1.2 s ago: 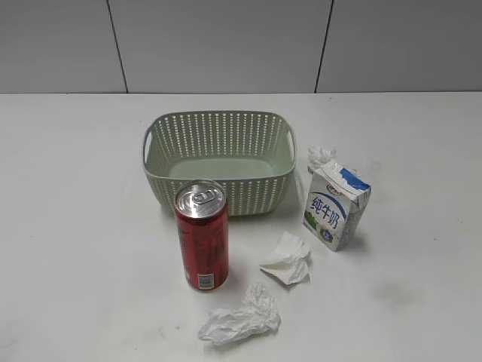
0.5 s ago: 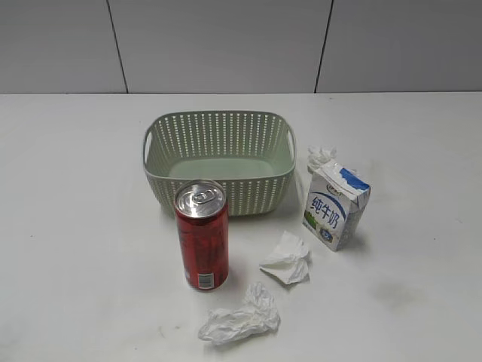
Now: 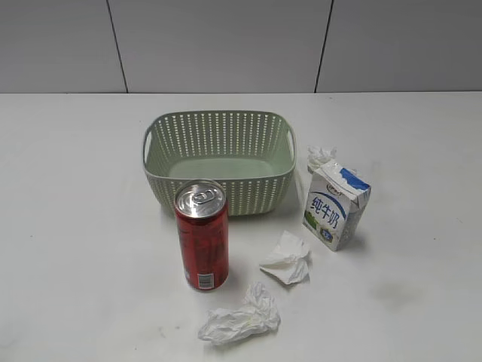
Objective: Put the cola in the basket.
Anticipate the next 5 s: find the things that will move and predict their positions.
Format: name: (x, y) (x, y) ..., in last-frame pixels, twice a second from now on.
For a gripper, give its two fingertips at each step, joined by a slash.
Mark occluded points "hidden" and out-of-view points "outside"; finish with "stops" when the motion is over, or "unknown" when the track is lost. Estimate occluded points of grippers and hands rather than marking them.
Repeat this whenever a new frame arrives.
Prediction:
red cola can: (203, 235) (203, 235) (203, 235) (203, 235) (203, 235) (202, 234) (189, 194) (177, 155) (182, 121) (243, 106) (245, 123)
robot's right gripper: outside outside outside (325, 117)/(371, 109) (172, 191)/(223, 167) (178, 230)/(225, 203) (184, 246)/(224, 222) (179, 231)/(216, 209) (164, 101)/(202, 78) (242, 93)/(268, 70) (236, 152)/(258, 130)

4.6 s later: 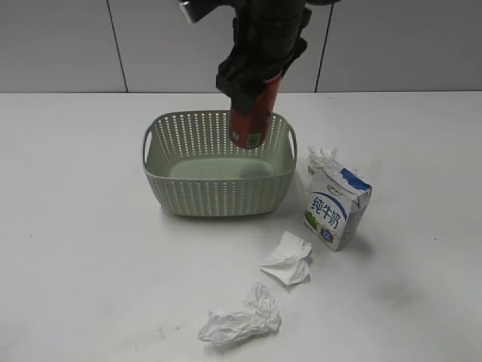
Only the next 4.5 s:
red cola can: (255, 103) (243, 128) (230, 153) stops
robot's right gripper: (244, 103)/(269, 80) (234, 157)/(256, 135) (218, 161)/(245, 139) (212, 95)/(252, 83) (321, 22)/(363, 21) (458, 24)/outside outside outside outside outside

